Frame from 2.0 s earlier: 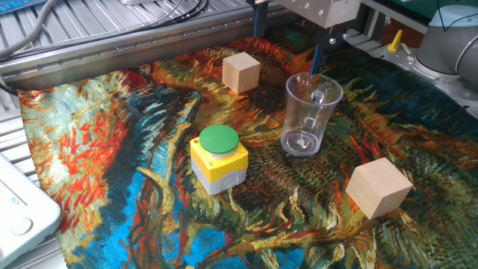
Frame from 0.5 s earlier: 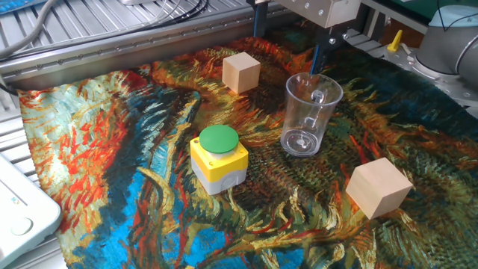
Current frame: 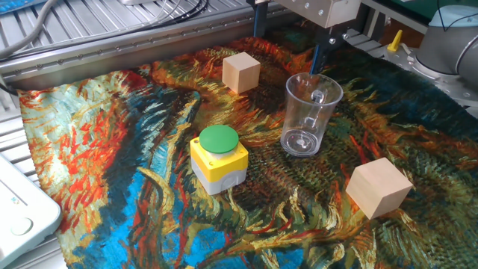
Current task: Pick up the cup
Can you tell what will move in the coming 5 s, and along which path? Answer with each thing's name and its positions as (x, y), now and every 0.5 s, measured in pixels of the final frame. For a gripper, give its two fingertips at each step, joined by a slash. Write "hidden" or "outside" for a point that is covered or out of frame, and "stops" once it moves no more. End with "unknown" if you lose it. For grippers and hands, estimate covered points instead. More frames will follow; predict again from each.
gripper: (317, 66)/(261, 31) (317, 66)/(261, 31) (285, 50)/(281, 48) (277, 55)/(273, 53) (275, 56)/(272, 54) (275, 56)/(272, 54) (275, 57)/(272, 54) (275, 57)/(272, 54) (277, 55)/(274, 52) (278, 54)/(275, 51) (284, 55)/(281, 53)

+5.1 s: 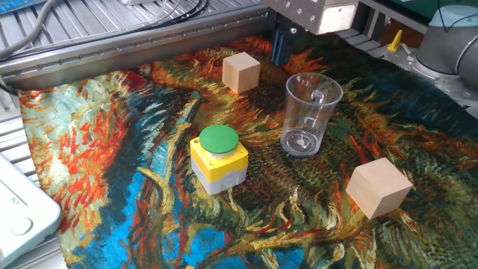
gripper: (283, 57)/(279, 54) (267, 60)/(264, 58) (250, 61)/(247, 58) (249, 67)/(246, 64) (214, 99)/(211, 97) (218, 107)/(215, 104) (235, 117)/(227, 108) (275, 127)/(243, 102) (303, 121)/(255, 90) (311, 115)/(263, 81) (307, 110)/(266, 74)

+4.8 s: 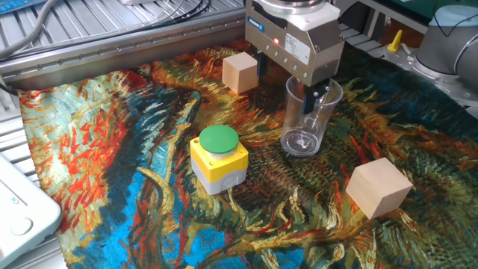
gripper: (308, 107)/(264, 71) (307, 112)/(267, 76) (305, 112)/(265, 75) (301, 112)/(268, 83) (306, 116)/(265, 80) (308, 115)/(267, 79) (301, 116)/(262, 80) (307, 111)/(276, 83) (322, 107)/(290, 78) (330, 109)/(286, 75) (330, 113)/(285, 78)

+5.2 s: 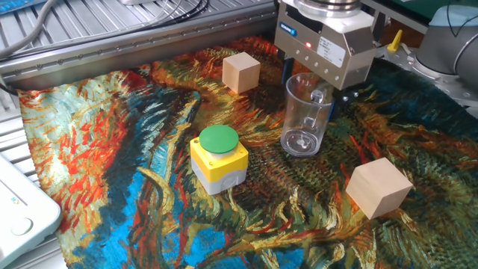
clear plastic cup: (309, 114) (309, 114) (309, 114) (307, 113) (307, 113) (307, 114) (308, 114) (308, 114) (308, 112) (307, 110) (304, 103)
gripper: (332, 115)/(288, 81) (335, 117)/(291, 82) (335, 116)/(291, 81) (326, 108)/(290, 80) (325, 109)/(290, 82) (328, 112)/(292, 85) (329, 111)/(294, 84) (331, 112)/(297, 84) (332, 110)/(298, 83) (332, 107)/(298, 79) (331, 97)/(295, 70)

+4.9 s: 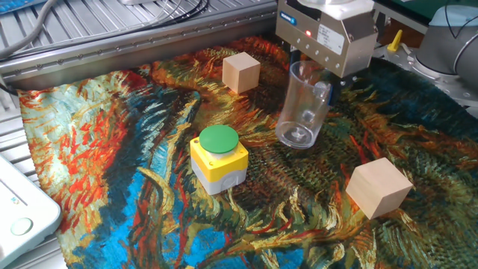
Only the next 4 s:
clear plastic cup: (305, 104) (296, 98) (291, 96) (288, 94) (289, 86) (294, 81) (304, 77) (306, 76) (308, 75)
gripper: (332, 99)/(296, 73) (325, 92)/(288, 66) (319, 90)/(282, 64) (316, 87)/(279, 61) (316, 81)/(279, 54) (322, 74)/(283, 47) (334, 70)/(293, 43) (338, 68)/(297, 41) (340, 68)/(298, 41)

